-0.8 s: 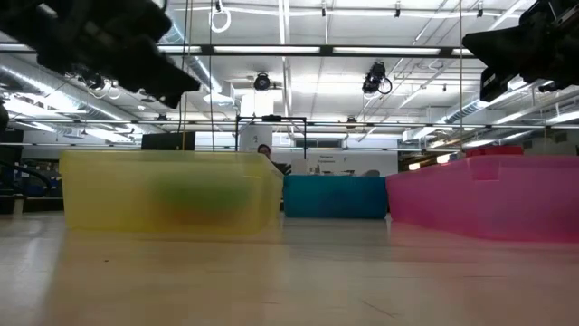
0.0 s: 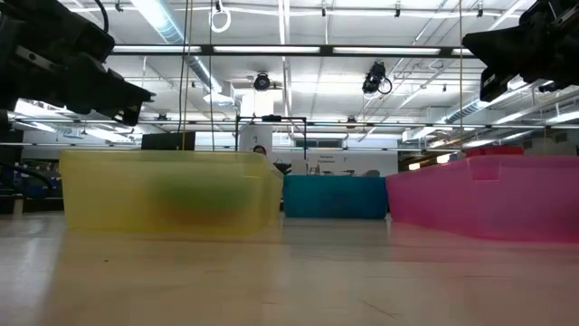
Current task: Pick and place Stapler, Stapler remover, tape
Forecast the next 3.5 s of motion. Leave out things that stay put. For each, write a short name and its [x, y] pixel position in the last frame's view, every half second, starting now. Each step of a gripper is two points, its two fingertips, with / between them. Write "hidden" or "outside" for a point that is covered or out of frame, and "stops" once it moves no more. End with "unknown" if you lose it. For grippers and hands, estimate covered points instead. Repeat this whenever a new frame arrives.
robot's left gripper: [146, 95]/[146, 94] [135, 85]/[135, 84] [138, 74]/[138, 73] [140, 70]/[139, 69] stops

